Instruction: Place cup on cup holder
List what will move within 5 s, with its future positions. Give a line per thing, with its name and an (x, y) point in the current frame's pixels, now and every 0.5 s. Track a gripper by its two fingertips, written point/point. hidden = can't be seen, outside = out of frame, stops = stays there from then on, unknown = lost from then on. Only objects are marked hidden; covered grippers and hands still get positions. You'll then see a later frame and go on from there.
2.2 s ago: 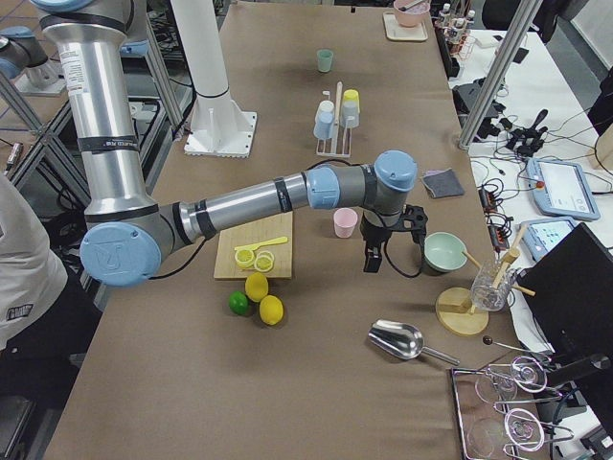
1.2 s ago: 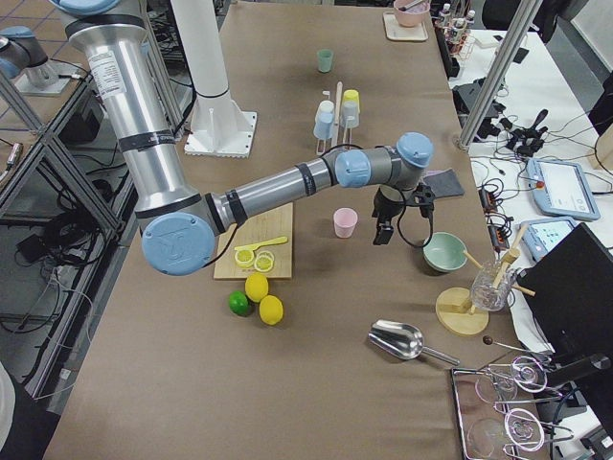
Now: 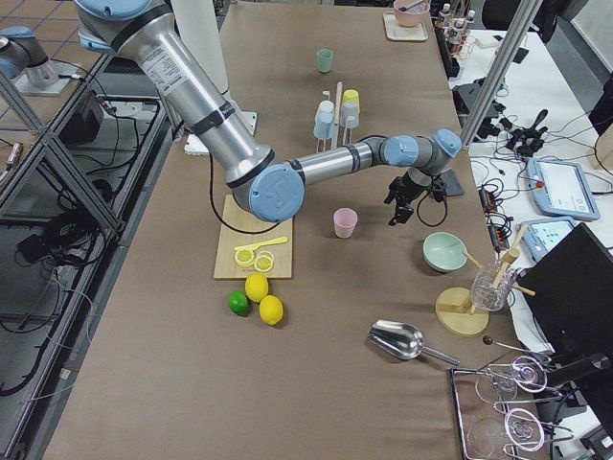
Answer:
pink cup: (345, 222) (345, 222) (345, 222) (345, 222) (345, 222) (345, 222) (345, 222) (347, 221) (356, 213) (374, 187) (374, 163)
green cup: (325, 60) (325, 60) (325, 60) (325, 60) (325, 60) (325, 60) (325, 60) (325, 60) (324, 60) (323, 60) (336, 50)
robot's left gripper: outside (379, 15)/(384, 26) (363, 36)/(366, 47) (350, 47)/(352, 58) (343, 49)/(344, 61) (336, 47)/(336, 58) (333, 48)/(332, 59) (330, 50)/(329, 61) (326, 53)/(324, 64) stops
robot's right gripper: (386, 204)/(390, 225) (374, 207)/(377, 227) (364, 208)/(367, 229) (358, 208)/(360, 229) (352, 211)/(354, 232) (349, 215)/(351, 236) (344, 218)/(347, 238) (342, 220)/(344, 237) (354, 212)/(356, 228) (375, 176)/(381, 193) (376, 142)/(385, 158)

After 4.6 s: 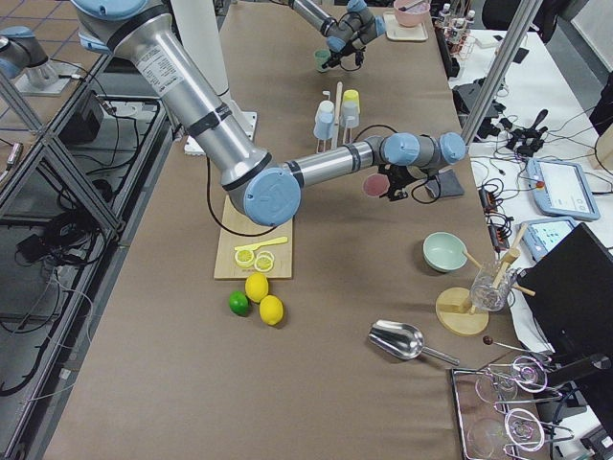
pink cup: (376, 184) (374, 160) (372, 138) (373, 133) (374, 130) (374, 126) (370, 118) (366, 110) (362, 106) (359, 103) (355, 104)
green cup: (323, 60) (338, 49) (354, 37) hidden hidden hidden hidden hidden hidden (376, 44) (356, 58)
robot's left gripper: (322, 57)/(322, 65) (326, 53)/(327, 62) (353, 35)/(356, 41) (383, 16)/(388, 20) (412, 2)/(417, 5) outside outside outside (399, 22)/(398, 23) (372, 45)/(371, 47) (354, 56)/(352, 59)
robot's right gripper: (376, 172)/(383, 189) (375, 138)/(383, 154) (366, 128)/(379, 134) (367, 132)/(384, 131) (361, 134)/(378, 128) (363, 124)/(380, 117) (359, 115)/(375, 108) (355, 105)/(371, 98) (351, 102)/(366, 96) (349, 101)/(364, 94) (345, 102)/(360, 96)

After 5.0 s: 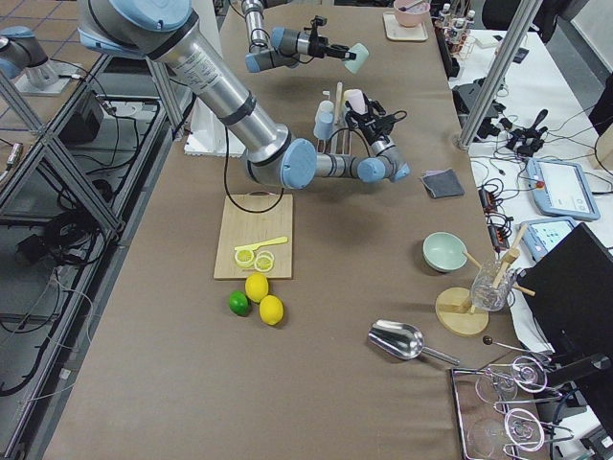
pink cup: (355, 103) (353, 110) (350, 123) stops
green cup: (356, 57) (341, 67) (338, 73) (336, 78) (334, 83) (329, 91) (326, 98) stops
robot's left gripper: (355, 55)/(353, 58) (343, 62)/(341, 65) (342, 67)/(339, 71) (340, 73)/(337, 78) (338, 76)/(335, 80) (339, 71)/(337, 77) (341, 65)/(339, 72) (374, 32)/(372, 39) (407, 2)/(406, 12) (407, 7)/(407, 18) (395, 19)/(393, 29)
robot's right gripper: (345, 102)/(360, 96) (343, 102)/(358, 96) (352, 102)/(373, 93) (385, 101)/(404, 101) (427, 101)/(424, 118) (416, 144)/(395, 162) (368, 171)/(352, 192) (337, 205)/(338, 228) (326, 223)/(335, 248) (336, 265)/(338, 295) (342, 289)/(337, 321)

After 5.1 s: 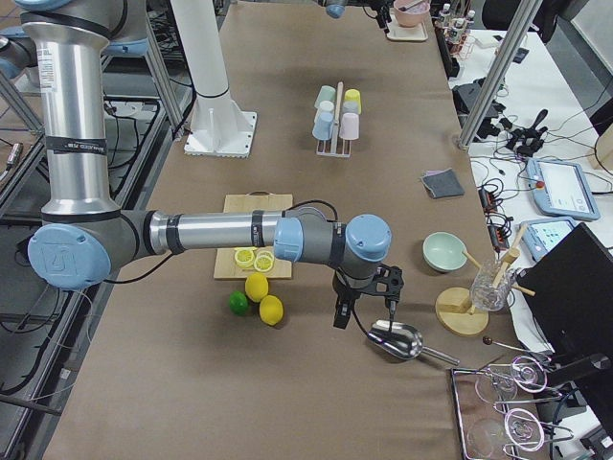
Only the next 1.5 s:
robot's left gripper: (391, 20)/(388, 31) (361, 0)/(358, 10) outside outside

